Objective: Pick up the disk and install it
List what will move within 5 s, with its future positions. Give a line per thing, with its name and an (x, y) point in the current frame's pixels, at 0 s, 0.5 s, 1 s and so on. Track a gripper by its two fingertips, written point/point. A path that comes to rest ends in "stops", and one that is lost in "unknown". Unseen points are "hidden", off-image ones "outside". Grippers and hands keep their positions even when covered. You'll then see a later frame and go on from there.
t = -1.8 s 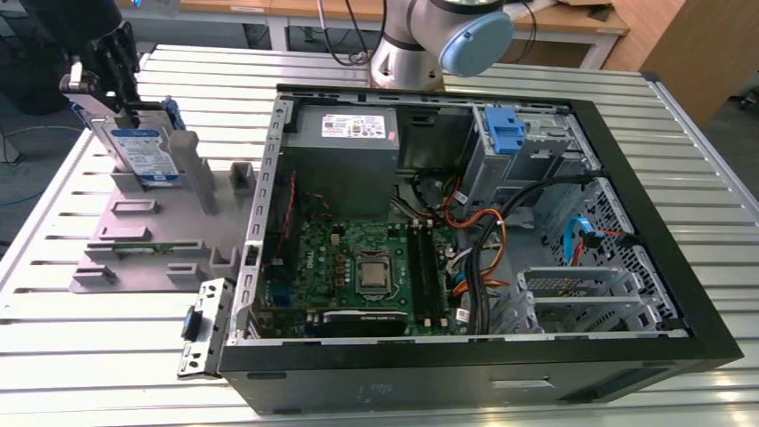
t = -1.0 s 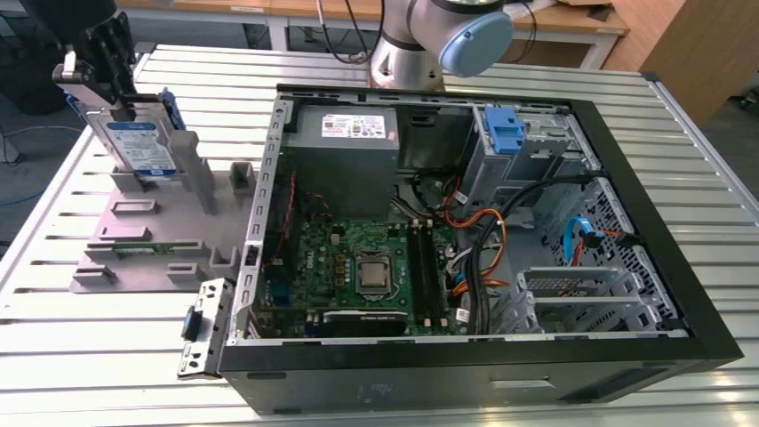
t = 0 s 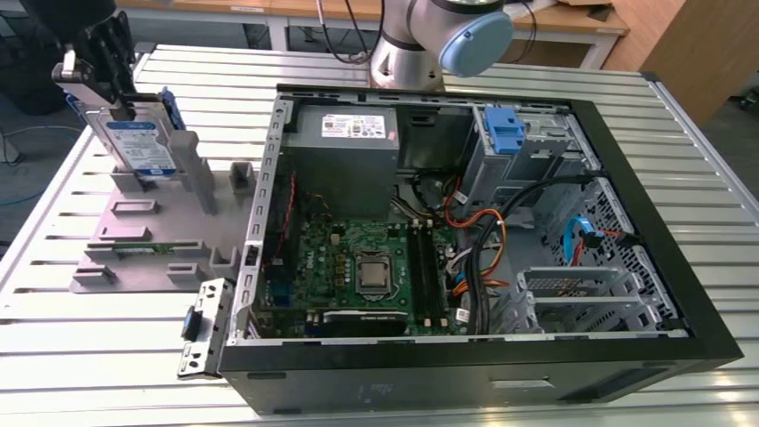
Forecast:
hard disk in blue caddy: (140, 144) (139, 141) (137, 138) (134, 133) (131, 126) (129, 121) (128, 120) (127, 118) (127, 117) (125, 113) (123, 110)
black robot gripper: (123, 119)/(128, 108) (122, 116)/(127, 106) (120, 112)/(124, 102) (116, 106)/(121, 95) (112, 99)/(117, 88) (109, 92)/(114, 82) (108, 92)/(113, 81) (107, 90)/(112, 79) (106, 88)/(111, 77) (104, 83)/(109, 72) (103, 80)/(108, 69)

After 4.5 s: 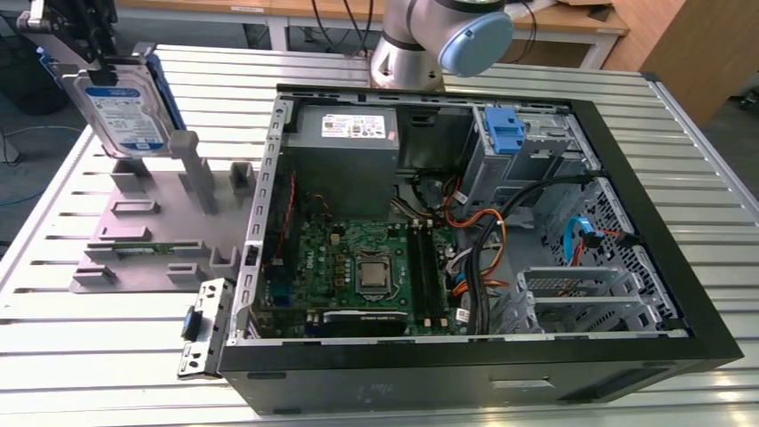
black robot gripper: (104, 83)/(109, 72) (103, 80)/(108, 69) (102, 78)/(106, 67) (101, 77)/(106, 67) (100, 76)/(105, 66) (100, 75)/(104, 64) (99, 74)/(103, 63) stops

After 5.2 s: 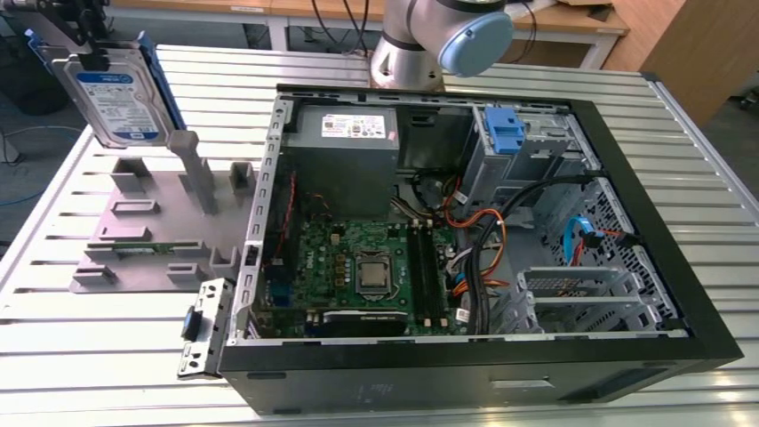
hard disk in blue caddy: (117, 100) (117, 97) (116, 95) (115, 94) (114, 93) (114, 92) (113, 91) (110, 87) (106, 77) (102, 69) (98, 62)
black robot gripper: (96, 69)/(101, 58) (94, 65)/(98, 55) (92, 63)/(97, 52) (91, 61)/(96, 50) (91, 59)/(95, 49) (90, 58)/(95, 48) (89, 57)/(94, 46) (87, 52)/(91, 42) (81, 41)/(85, 30) (75, 31)/(80, 21) (69, 23)/(75, 12)

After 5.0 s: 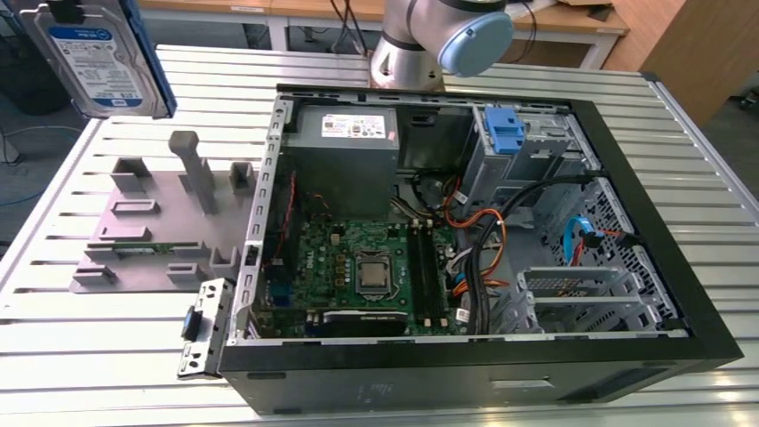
hard disk in blue caddy: (98, 62) (96, 57) (93, 52) (91, 50) (91, 50) (89, 45) (87, 40) (85, 35) (83, 30) (80, 24) (78, 19)
black robot gripper: (69, 23)/(75, 12) (66, 15)/(72, 5) (62, 9)/(68, 1) (60, 7)/(66, 0) (60, 7)/(66, 0) outside outside outside outside outside outside

